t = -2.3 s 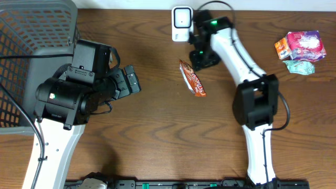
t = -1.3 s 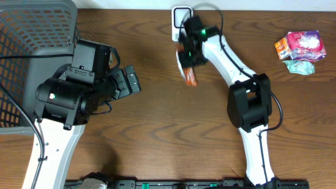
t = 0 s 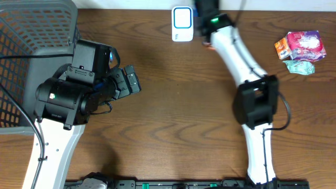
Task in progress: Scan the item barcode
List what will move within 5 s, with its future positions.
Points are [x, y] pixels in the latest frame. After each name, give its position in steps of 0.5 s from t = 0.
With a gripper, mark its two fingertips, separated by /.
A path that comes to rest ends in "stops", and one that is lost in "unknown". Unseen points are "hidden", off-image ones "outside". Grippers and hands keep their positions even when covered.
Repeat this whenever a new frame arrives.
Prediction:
orange-red snack bar wrapper: [210, 42] [296, 58] [308, 70] stops
right gripper: [204, 38]/[212, 38] [290, 47]/[296, 51] [290, 48]/[301, 55] [303, 47]/[318, 55] [271, 92]/[284, 68] [258, 115]/[270, 94] [246, 110]/[271, 96] [236, 107]/[272, 99] [237, 107]/[266, 107] [236, 108]/[265, 106] [236, 109]/[268, 104]

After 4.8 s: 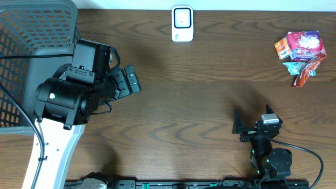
left gripper: [130, 68]/[137, 89] [130, 68]/[137, 89] [130, 68]/[137, 89] [130, 68]/[137, 89] [128, 68]/[134, 90] [93, 89]/[123, 98] [69, 108]/[113, 108] [75, 108]/[112, 107] [87, 102]/[118, 104] [93, 102]/[123, 107] [90, 104]/[120, 107]

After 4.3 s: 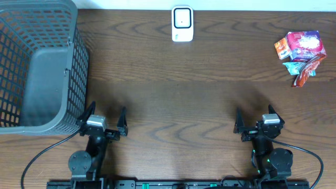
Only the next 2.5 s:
left gripper: [94, 101]/[124, 107] [91, 103]/[122, 107] [89, 105]/[119, 107] stops

